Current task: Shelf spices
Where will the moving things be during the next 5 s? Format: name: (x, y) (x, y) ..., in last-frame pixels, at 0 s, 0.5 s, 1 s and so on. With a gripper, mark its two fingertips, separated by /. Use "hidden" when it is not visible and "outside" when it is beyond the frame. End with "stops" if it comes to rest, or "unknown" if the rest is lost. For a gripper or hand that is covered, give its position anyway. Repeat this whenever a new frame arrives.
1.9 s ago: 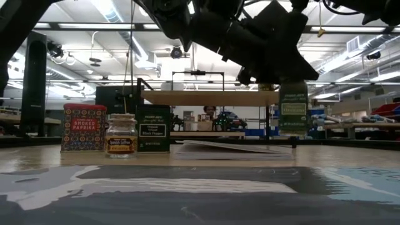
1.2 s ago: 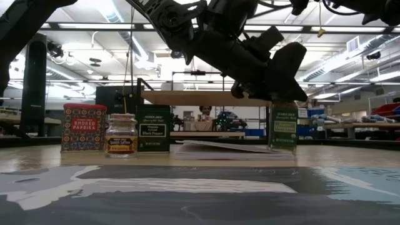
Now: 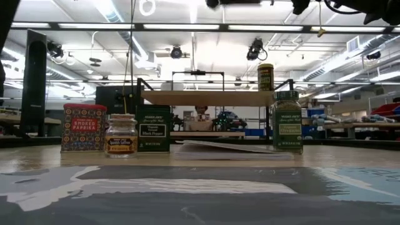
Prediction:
yellow-lidded seasoning jar: (266, 79) (266, 79) (266, 79) (266, 79) (266, 79) (266, 79) (264, 76) (253, 63) (251, 46) (262, 68) (271, 97)
robot's left gripper: (261, 0)/outside outside outside stops
robot's right gripper: outside outside (269, 9)/(276, 25) (266, 42)/(280, 50) (259, 65)/(275, 72) (257, 72)/(273, 78) (257, 73)/(267, 79) (249, 56)/(253, 63) (249, 32)/(248, 43) (257, 59)/(260, 66) (267, 93)/(273, 97)

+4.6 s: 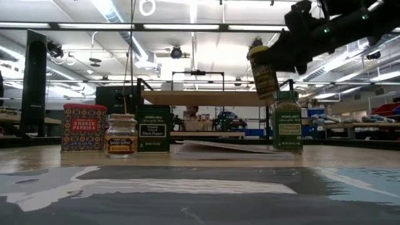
yellow-lidded seasoning jar: (264, 72) (272, 103) (276, 121) (274, 123) stops
robot's left gripper: outside outside outside outside outside outside outside outside outside (127, 17)/(131, 4) (135, 39)/(132, 23)
robot's right gripper: (257, 63)/(261, 69) (270, 98)/(276, 103) (270, 109)/(275, 113) (265, 104)/(271, 110) (264, 86)/(269, 94) (272, 8)/(271, 27) outside outside outside outside outside

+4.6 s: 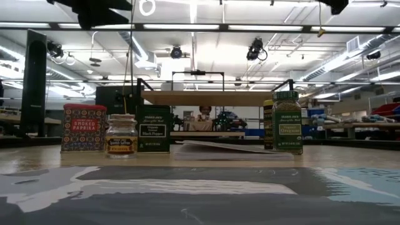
small glass saffron jar: (121, 136) (121, 136) (121, 136) (121, 136) (121, 136) (121, 136) (121, 136) (121, 136) (121, 136) (116, 125) (122, 78)
robot's left gripper: (130, 22)/(134, 8) (138, 41)/(134, 25) (149, 27)/(139, 3) (149, 43)/(129, 22) (137, 55)/(108, 38) (119, 66)/(78, 53) (131, 92)/(101, 95) (129, 113)/(110, 121) (132, 126)/(117, 132) (132, 124)/(125, 126) (138, 71)/(135, 68)

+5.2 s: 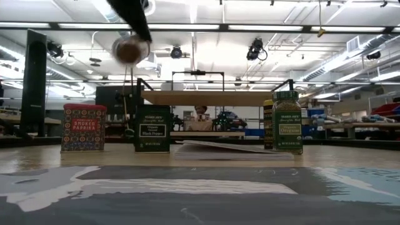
small glass saffron jar: (131, 49) (105, 141) (103, 141) (101, 141) (100, 141) (98, 141) (93, 141) (94, 140) (100, 131) (122, 76) (148, 17)
robot's left gripper: (149, 41)/(148, 41) (146, 38)/(146, 38) (119, 93)/(114, 95) (116, 122)/(112, 121) (117, 132)/(113, 132) (113, 144)/(107, 150) (112, 143)/(102, 147) (107, 152)/(99, 157) (118, 139)/(111, 143) (140, 83)/(137, 82) (159, 11)/(165, 9)

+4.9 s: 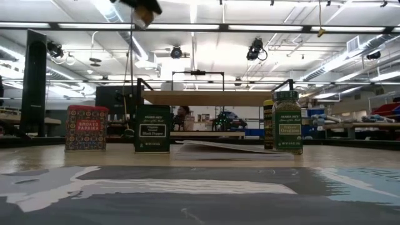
small glass saffron jar: (144, 14) (161, 30) (172, 49) (175, 72) (170, 84) hidden hidden (166, 89) stops
robot's left gripper: (156, 17)/(162, 15) (176, 17)/(183, 14) (174, 50)/(180, 47) (180, 76)/(186, 74) (175, 86)/(181, 84) (172, 92)/(178, 90) (172, 92)/(181, 90) (178, 79)/(186, 75) (193, 11)/(192, 3) outside (189, 45)/(189, 43)

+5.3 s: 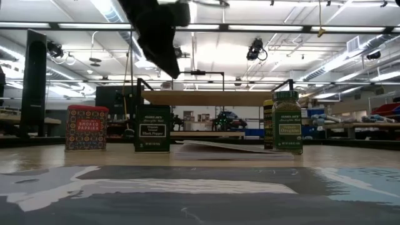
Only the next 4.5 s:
green black pepper tin: (152, 129) (152, 129) (152, 129) (156, 121) (173, 82) (191, 43) (187, 65) (186, 82) stops
robot's left gripper: (178, 78)/(179, 74) (157, 95)/(159, 89) (148, 111)/(151, 108) (151, 120)/(152, 119) (164, 100)/(164, 99) (187, 40)/(189, 39) (182, 64)/(184, 64) (183, 80)/(185, 80) (183, 80)/(186, 80) (189, 71)/(195, 70)

